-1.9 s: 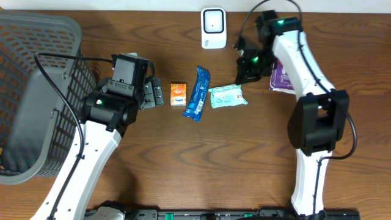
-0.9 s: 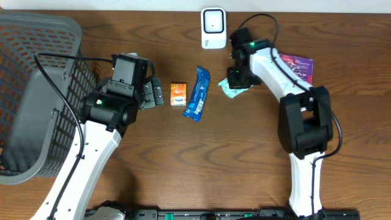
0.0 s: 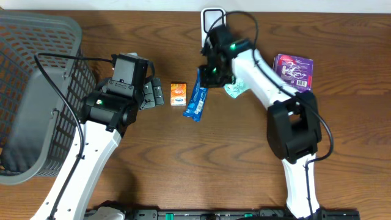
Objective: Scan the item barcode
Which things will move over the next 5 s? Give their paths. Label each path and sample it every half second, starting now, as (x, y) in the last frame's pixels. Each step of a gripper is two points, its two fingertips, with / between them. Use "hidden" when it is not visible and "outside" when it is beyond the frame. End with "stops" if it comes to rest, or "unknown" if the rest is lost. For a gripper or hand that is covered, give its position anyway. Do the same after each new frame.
blue Oreo pack: (197, 94) (200, 93) (214, 86) stops
small orange box: (178, 95) (178, 95) (178, 95) (178, 95) (180, 94) (186, 90) (193, 86) stops
robot's right gripper: (201, 86)/(205, 86) (203, 93)/(208, 93) (216, 84)/(223, 84) (190, 78)/(200, 78) (181, 97)/(189, 97) (193, 89)/(204, 89) (213, 62)/(232, 63) (283, 58)/(313, 62) (313, 59)/(334, 70) (298, 74)/(309, 80) (306, 81)/(306, 81)

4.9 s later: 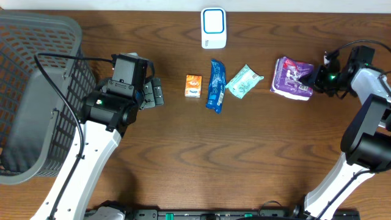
purple and red package: (293, 78) (308, 78) (314, 79) (288, 77) (278, 75) (277, 65) (277, 48) (270, 33) (255, 22) (240, 11) (295, 38)
robot's right gripper: (302, 81)/(302, 81) (343, 69)/(343, 69) (322, 80)/(323, 80) (262, 61)/(284, 63) (296, 54)/(318, 63) (285, 73)/(295, 81) (287, 78)/(287, 78) (258, 23)/(259, 23) (228, 22)/(228, 22) (241, 11)/(242, 11) (337, 36)/(338, 36)

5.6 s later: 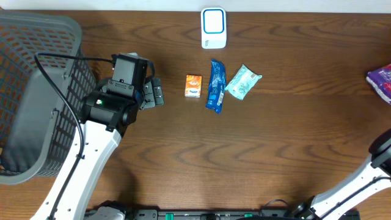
mint green wipes packet: (243, 82) (243, 82) (243, 82) (243, 82) (243, 82) (242, 82) (247, 88) (278, 86) (301, 112) (304, 116) (294, 109)
robot's right gripper: outside outside (330, 31)/(343, 53) (251, 54)/(268, 72) (235, 77)/(249, 95) (240, 79)/(248, 90) (249, 89)/(249, 89) (295, 73)/(295, 73) (263, 93)/(273, 92) (286, 86)/(300, 86) (296, 111)/(311, 113)

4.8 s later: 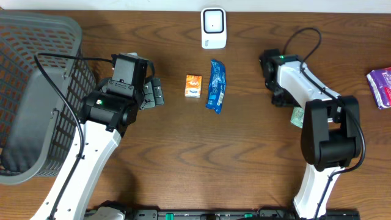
mint green wipes packet: (304, 116) (282, 100) (260, 85) (239, 69) (244, 78) (250, 87) (253, 92) (253, 92) (253, 92) (253, 92) (252, 88)
robot's right gripper: (291, 104)/(307, 105) (307, 114)/(308, 114) (277, 92)/(277, 92) (239, 67)/(239, 67) (250, 87)/(250, 87) (270, 86)/(283, 97) (252, 83)/(273, 97) (242, 85)/(265, 96) (247, 82)/(270, 92) (247, 80)/(271, 90) (252, 83)/(272, 92)

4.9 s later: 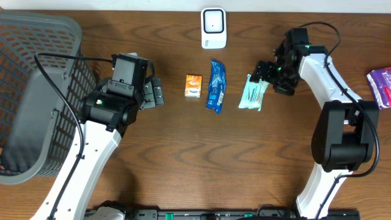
mint green wipes packet: (253, 92) (247, 71) (240, 50) (236, 33) (242, 30) (248, 27) (310, 43) (355, 86) (358, 94) stops
robot's right gripper: (251, 80)/(274, 90) (254, 92)/(260, 95) (245, 75)/(245, 76) (230, 31)/(230, 31) (218, 15)/(218, 15) (227, 20)/(227, 20) (328, 44)/(329, 44) (351, 71)/(375, 84) (318, 60)/(339, 73) (247, 59)/(268, 66) (217, 62)/(231, 64)

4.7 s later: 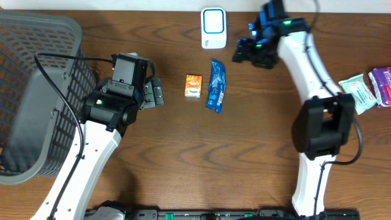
blue Oreo pack: (216, 86) (216, 86) (216, 86) (219, 87) (243, 92) (243, 92) (242, 91) (236, 85) (232, 78) (243, 95) (243, 95)
robot's right gripper: (231, 59)/(250, 64) (209, 65)/(222, 67) (211, 75)/(222, 77) (217, 81)/(230, 83) (237, 83)/(250, 85) (231, 80)/(244, 82) (235, 87)/(245, 89) (232, 84)/(232, 84) (227, 77)/(227, 77) (249, 88)/(252, 93) (255, 74)/(266, 81)

